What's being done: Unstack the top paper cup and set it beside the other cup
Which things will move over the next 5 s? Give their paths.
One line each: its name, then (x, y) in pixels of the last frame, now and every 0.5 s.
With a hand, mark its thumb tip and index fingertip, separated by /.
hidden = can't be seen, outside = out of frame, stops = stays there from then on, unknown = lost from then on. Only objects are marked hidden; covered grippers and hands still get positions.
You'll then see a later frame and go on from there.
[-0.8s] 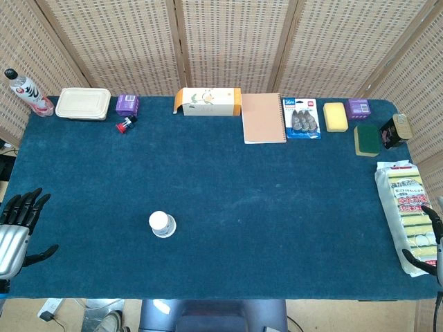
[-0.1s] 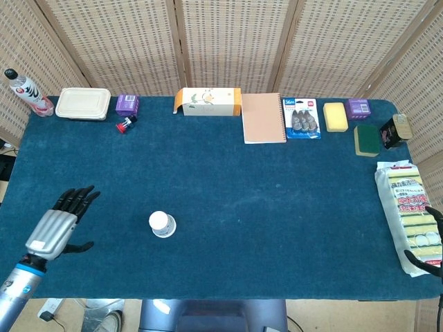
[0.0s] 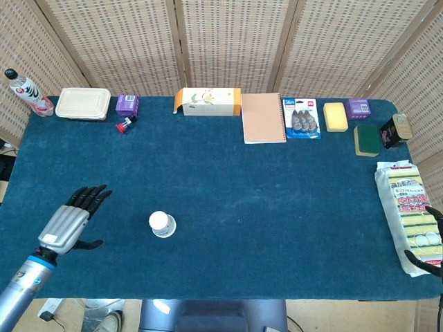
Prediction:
white paper cup: (162, 224) (162, 224) (162, 224) (162, 224) (161, 223) (151, 210) (132, 201) (133, 215) (138, 218) stops
left robot hand: (102, 241)/(112, 192) (128, 238)/(141, 195) (150, 234)/(165, 201) (154, 231)/(165, 208) (154, 230)/(164, 209) (142, 218)/(150, 197) (123, 210)/(130, 188) (125, 223)/(132, 202) (129, 226)/(137, 205) (132, 227)/(140, 196) (117, 224)/(123, 179)

